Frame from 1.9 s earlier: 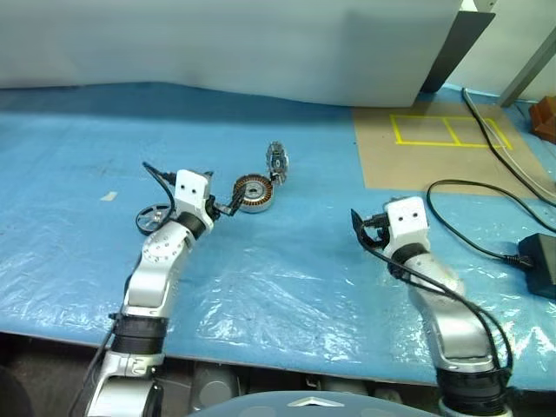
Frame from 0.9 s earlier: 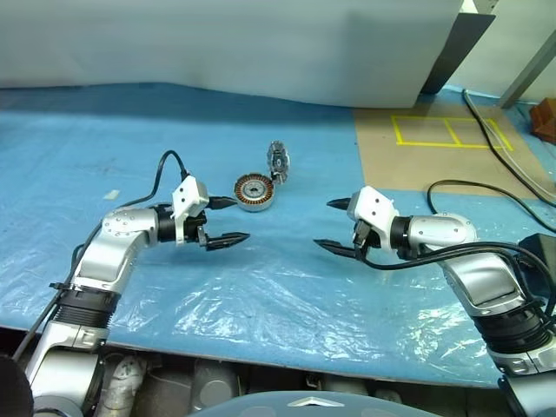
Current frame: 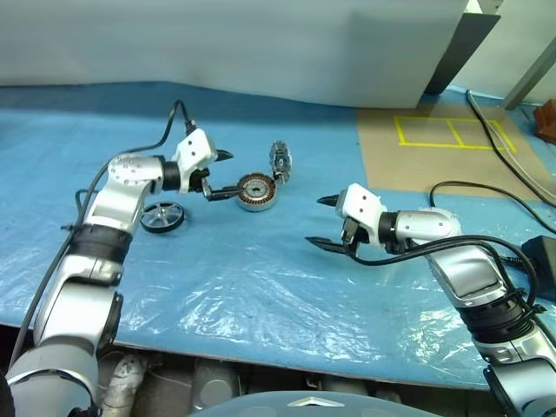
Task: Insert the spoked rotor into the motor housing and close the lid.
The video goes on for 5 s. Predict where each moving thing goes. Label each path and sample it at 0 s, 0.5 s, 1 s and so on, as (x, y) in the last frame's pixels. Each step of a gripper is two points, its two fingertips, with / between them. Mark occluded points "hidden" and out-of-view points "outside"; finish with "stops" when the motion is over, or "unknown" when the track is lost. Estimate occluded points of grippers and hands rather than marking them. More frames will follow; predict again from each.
motor housing with copper coils: (256, 192) (261, 191) (261, 191) (261, 191) (261, 191) (263, 192) (264, 193) (271, 195) (275, 198) stops
round finned metal lid: (281, 162) (287, 162) (287, 162) (287, 162) (288, 162) (290, 163) (293, 164) (300, 168) stops
spoked rotor with black rim: (162, 217) (168, 216) (168, 215) (168, 214) (168, 214) (169, 214) (171, 214) (173, 212) (174, 212) hidden hidden
left gripper: (246, 189)/(235, 156) (294, 154)/(276, 129) (281, 174)/(274, 148) (268, 194)/(273, 168) (258, 212)/(274, 185) (256, 210)/(271, 186) (254, 208)/(269, 188) (258, 212)/(272, 191) (262, 217)/(276, 193) (266, 223)/(281, 196) (270, 226)/(284, 199)
right gripper: (305, 238)/(316, 201) (303, 246)/(316, 210) (305, 247)/(319, 213) (306, 249)/(322, 216) (308, 250)/(326, 218) (309, 251)/(327, 219) stops

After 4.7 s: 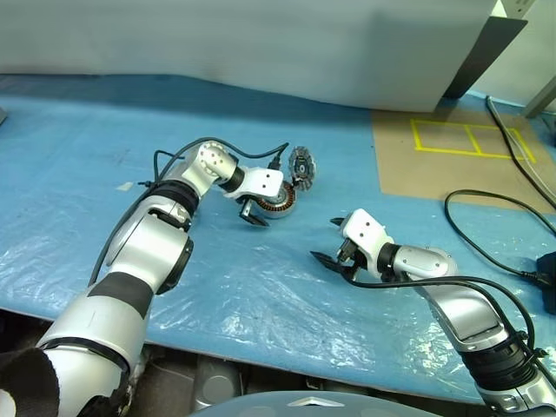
motor housing with copper coils: (275, 198) (275, 198) (274, 199) (274, 199) (274, 199) (273, 200) (273, 207) (286, 223) stops
round finned metal lid: (302, 168) (301, 168) (300, 168) (300, 169) (300, 169) (299, 170) (298, 176) (307, 186) (294, 182) (300, 189) (302, 188)
left gripper: (270, 226)/(284, 198) (269, 227)/(284, 199) (269, 227)/(283, 200) (265, 226)/(279, 197) (263, 228)/(278, 199) (263, 228)/(277, 202) (264, 225)/(276, 208) (286, 242)/(291, 221) (288, 239)/(287, 219) (288, 248)/(286, 218) (261, 244)/(273, 209)
right gripper: (310, 251)/(329, 220) (311, 253)/(330, 223) (312, 255)/(331, 226) (312, 257)/(331, 227) (312, 258)/(331, 228) (312, 259)/(331, 228) (312, 258)/(332, 227) (314, 255)/(334, 227) (312, 262)/(332, 233) (309, 261)/(328, 231) (308, 264)/(328, 235)

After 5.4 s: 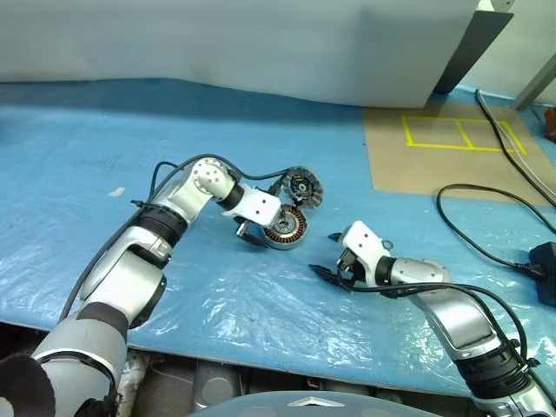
motor housing with copper coils: (284, 227) (286, 227) (287, 227) (285, 227) (284, 228) (283, 231) (283, 235) (284, 237) (275, 242) stops
round finned metal lid: (302, 188) (304, 188) (306, 188) (304, 188) (297, 187) (284, 187) (276, 191) (287, 192) (284, 198) stops
left gripper: (268, 248)/(284, 216) (262, 248)/(281, 220) (271, 253)/(289, 222) (269, 255)/(287, 225) (271, 256)/(285, 228) (276, 255)/(285, 230) (281, 257)/(285, 235) (279, 262)/(286, 230) (260, 251)/(268, 216) (262, 231)/(253, 202) (266, 225)/(249, 202)
right gripper: (308, 265)/(328, 236) (314, 265)/(334, 237) (314, 268)/(334, 241) (314, 269)/(334, 241) (314, 269)/(334, 241) (314, 267)/(334, 240) (314, 266)/(334, 238) (313, 265)/(333, 238) (311, 259)/(332, 233) (329, 245)/(356, 223) (356, 235)/(392, 223)

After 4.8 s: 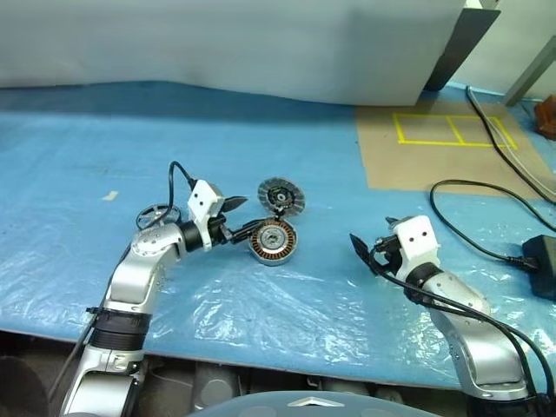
left gripper: (265, 222)/(248, 199) (268, 230)/(250, 208) (266, 233)/(249, 210) (263, 242)/(248, 215) (256, 249)/(246, 219) (250, 259)/(241, 228) (248, 264)/(239, 233) (246, 268)/(237, 239) (252, 265)/(243, 234) (265, 256)/(255, 224) (266, 257)/(255, 224)
right gripper: (349, 233)/(385, 218) (366, 237)/(402, 230) (371, 241)/(390, 237) (351, 239)/(360, 234) (311, 232)/(315, 224) (285, 233)/(289, 224) (278, 235)/(281, 227) (270, 237)/(274, 231) (269, 234)/(272, 228) (272, 228)/(275, 222) (269, 234)/(272, 230)

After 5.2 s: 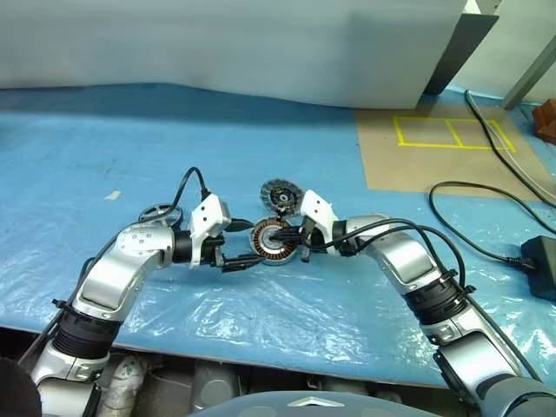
left gripper: (265, 258)/(255, 225) (271, 254)/(260, 222) (272, 259)/(261, 226) (255, 267)/(245, 235) (253, 268)/(243, 237) (243, 274)/(234, 244) (236, 275)/(228, 246) (234, 261)/(223, 234) (229, 209)/(210, 189) (190, 180)/(165, 160) (172, 205)/(166, 169)
right gripper: (269, 238)/(273, 234) (268, 228)/(271, 223) (275, 231)/(277, 227) (263, 236)/(265, 231) (261, 236)/(262, 231) (262, 240)/(265, 234) (263, 238)/(265, 233) (263, 233)/(266, 228) (276, 228)/(279, 223) (294, 250)/(296, 246) (295, 253)/(298, 248)

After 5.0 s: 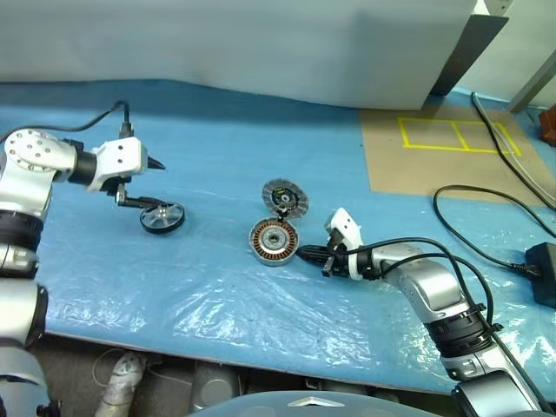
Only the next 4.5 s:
spoked rotor with black rim: (162, 218) (163, 219) (165, 218) (166, 214) (170, 210) (173, 205) (213, 209) (266, 223) (269, 228) (268, 230)
left gripper: (172, 205)/(166, 169) (168, 229)/(177, 198) (167, 227)/(176, 199) (173, 220)/(179, 201) (179, 212)/(182, 199) (185, 204)/(185, 197) (223, 207)/(224, 201) (272, 221)/(275, 215) (277, 228)/(280, 223) (274, 231)/(277, 226)
right gripper: (295, 253)/(298, 248) (296, 252)/(299, 248) (312, 235)/(315, 230) (315, 234)/(317, 230) (315, 235)/(318, 230) (315, 235)/(318, 231) (319, 233)/(322, 228) (325, 234)/(328, 229) (328, 232)/(331, 228) (329, 232)/(333, 228)

